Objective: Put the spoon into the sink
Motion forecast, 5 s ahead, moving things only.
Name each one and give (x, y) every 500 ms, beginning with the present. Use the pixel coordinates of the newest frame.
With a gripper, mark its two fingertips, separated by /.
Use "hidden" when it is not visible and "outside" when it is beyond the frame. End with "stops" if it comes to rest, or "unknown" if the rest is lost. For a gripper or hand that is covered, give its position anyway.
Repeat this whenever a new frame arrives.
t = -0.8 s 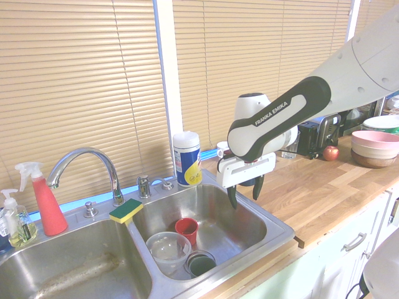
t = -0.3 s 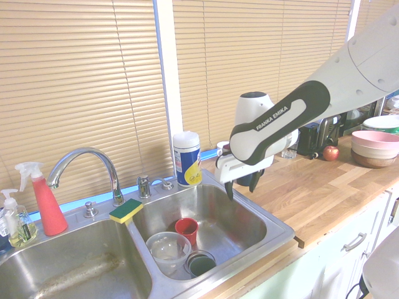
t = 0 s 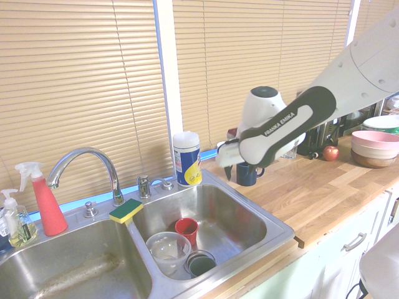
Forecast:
metal spoon: hidden hidden (250, 162) (250, 162) (250, 162) (250, 162) (250, 162) (250, 156) (250, 151) (247, 147) (233, 153)
robot gripper: (229, 181)/(249, 175) (240, 164)/(260, 162) (249, 149)/(268, 150) (244, 151)/(264, 152) (243, 154)/(262, 155) (246, 155)/(262, 156) (251, 156)/(257, 156) (250, 149)/(256, 150) (249, 143)/(254, 143) (245, 138)/(250, 139) (230, 142)/(235, 143)

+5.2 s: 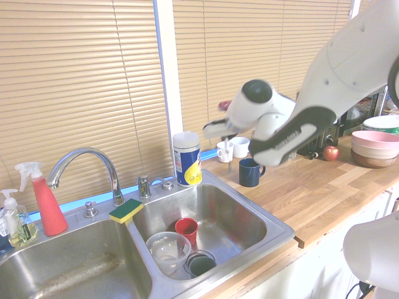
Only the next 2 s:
metal spoon: (228, 155) (216, 183) (219, 201) hidden hidden
robot gripper: (224, 143)/(229, 145) (210, 171)/(215, 171) (211, 195)/(216, 195) (206, 220)/(211, 220) (204, 221)/(211, 221)

